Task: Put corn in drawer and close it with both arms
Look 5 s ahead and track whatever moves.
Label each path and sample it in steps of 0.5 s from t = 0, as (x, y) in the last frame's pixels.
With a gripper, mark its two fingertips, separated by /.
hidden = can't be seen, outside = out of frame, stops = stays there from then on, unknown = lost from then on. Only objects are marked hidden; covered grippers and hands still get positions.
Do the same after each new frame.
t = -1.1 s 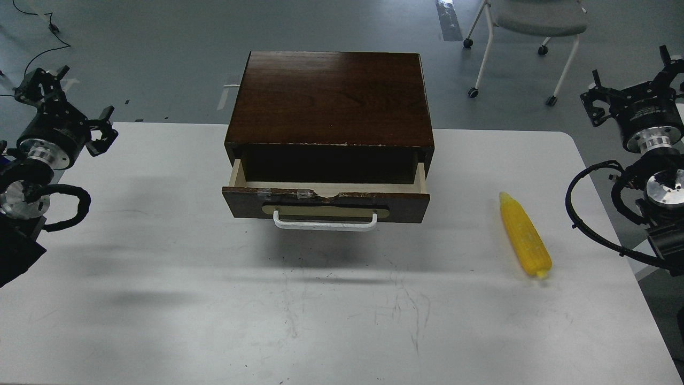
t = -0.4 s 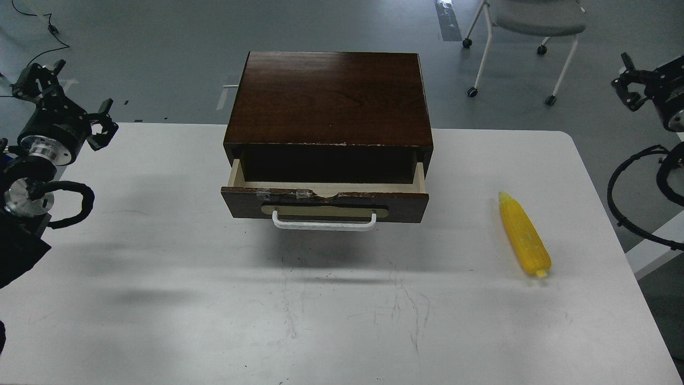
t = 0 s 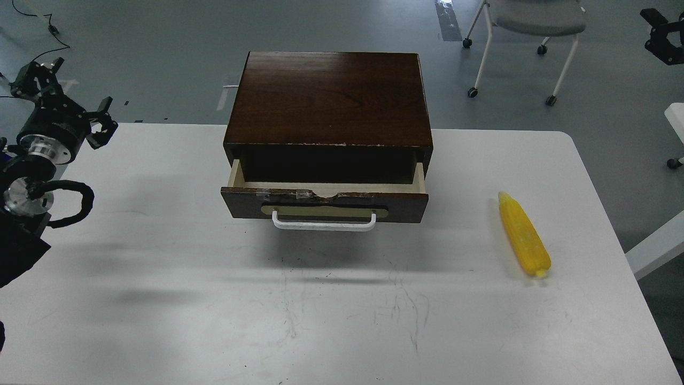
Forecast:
yellow corn cob: (525, 235) (525, 235) (525, 235) (525, 235) (527, 213) (477, 157) (344, 99) (320, 163) (319, 169) (300, 161) (298, 159)
robot's left gripper: (52, 59)/(100, 93) (39, 56)/(89, 90) (33, 54)/(85, 88) (37, 58)/(88, 91) (37, 59)/(87, 93) (16, 53)/(69, 88) (6, 51)/(59, 87) outside/(54, 87) outside/(49, 87) outside/(45, 81) outside
robot's right gripper: outside/(648, 6) (541, 41)/(571, 66) (511, 199)/(548, 195) (512, 225)/(539, 221) (517, 227)/(517, 227) (507, 99)/(507, 99) (341, 97)/(341, 97) (322, 177)/(321, 152) (331, 184)/(330, 154) (327, 98)/(346, 44) outside

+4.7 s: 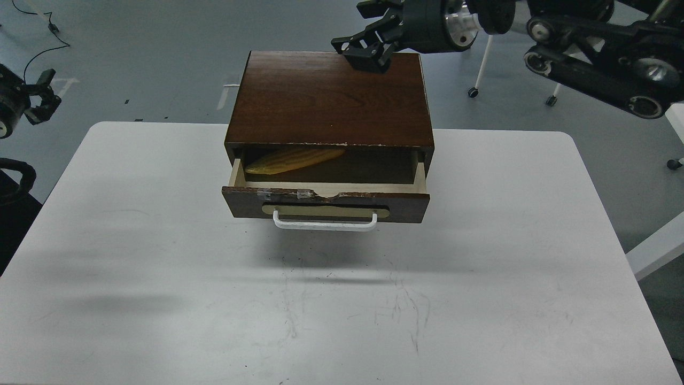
wooden drawer with white handle: (326, 190) (326, 190) (326, 190) (326, 190) (326, 190) (326, 190) (326, 182) (327, 169) stops
robot's left gripper: outside/(39, 59) outside (308, 54)/(308, 54) (357, 180)/(357, 180) (332, 241)/(332, 241) (326, 239)/(326, 239) (310, 217)/(310, 217) (293, 196)/(293, 196) (302, 189)/(302, 189) (344, 164)/(321, 145) outside
robot's right gripper: (337, 48)/(372, 6) outside outside (682, 14)/(617, 46) (674, 18)/(610, 49) (679, 23)/(616, 55) (675, 24)/(613, 56) (680, 22)/(617, 54) (681, 22)/(618, 54) (682, 20)/(618, 52) outside/(626, 30)

